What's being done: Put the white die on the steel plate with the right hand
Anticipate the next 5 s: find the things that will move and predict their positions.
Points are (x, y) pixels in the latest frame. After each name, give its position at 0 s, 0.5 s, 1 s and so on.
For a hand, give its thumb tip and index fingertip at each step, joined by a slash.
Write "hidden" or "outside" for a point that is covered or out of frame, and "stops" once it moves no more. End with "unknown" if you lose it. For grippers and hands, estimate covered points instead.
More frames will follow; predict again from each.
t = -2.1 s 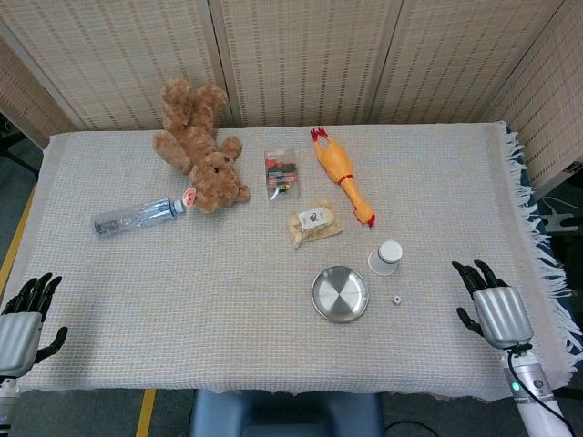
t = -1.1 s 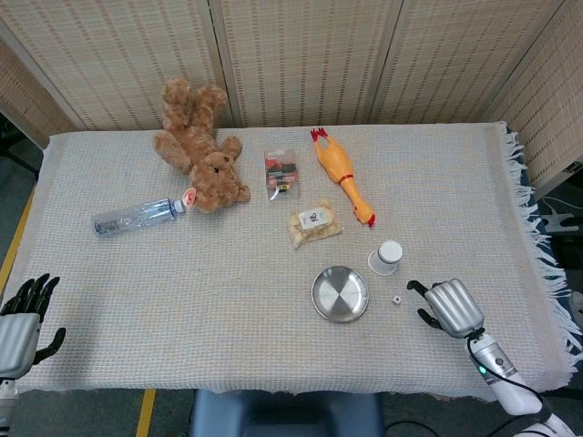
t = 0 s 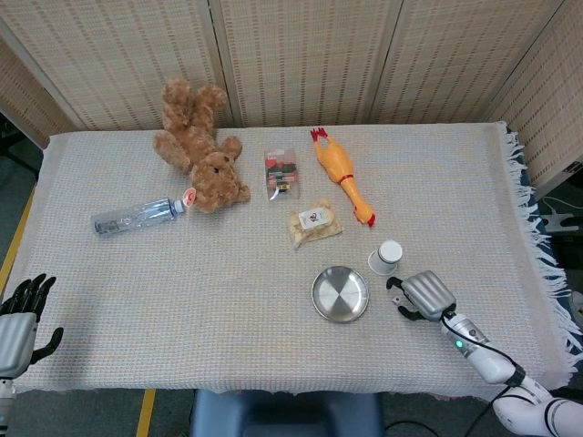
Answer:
small white die: (396, 300) (396, 300) (396, 300) (396, 299) (395, 299) (382, 293) (364, 294) (356, 290) (348, 281) stops
right robot hand: (399, 308)/(388, 288) (399, 307)/(389, 290) (398, 306)/(388, 291) (397, 305)/(390, 293) (397, 303)/(393, 294) (384, 298)/(379, 288) (367, 300)/(361, 286) (371, 294)/(361, 273) (384, 279)/(374, 253) (391, 269)/(382, 240) (389, 268)/(392, 255)

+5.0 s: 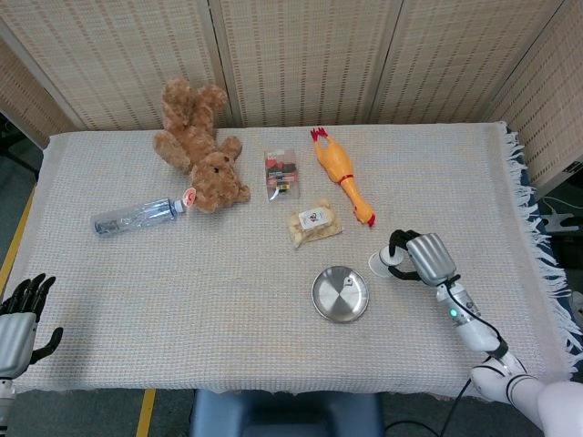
white paper cup: (386, 260) (366, 272) (351, 283) (345, 288) (341, 292) (344, 287) (343, 290) (348, 280) (346, 283) (347, 282) (371, 269)
right robot hand: (389, 268)/(392, 255) (373, 281)/(377, 270) (359, 290)/(363, 280) (351, 296)/(355, 285) (345, 301)/(349, 290) (350, 296)/(354, 286) (347, 299)/(351, 290) (354, 290)/(358, 281) (352, 293)/(356, 284) (353, 292)/(359, 283) (376, 282)/(382, 273)

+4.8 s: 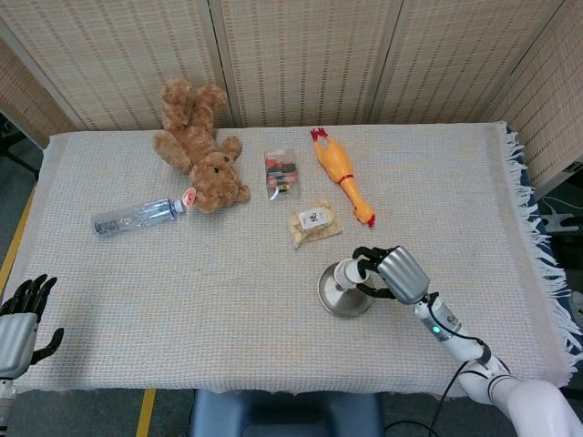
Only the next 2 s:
white paper cup: (352, 273) (400, 262) (406, 268) (409, 272) (409, 272)
right robot hand: (358, 286)/(363, 277) (403, 276)/(410, 269) (413, 283)/(410, 255) (430, 290)/(424, 244) (446, 294)/(445, 239)

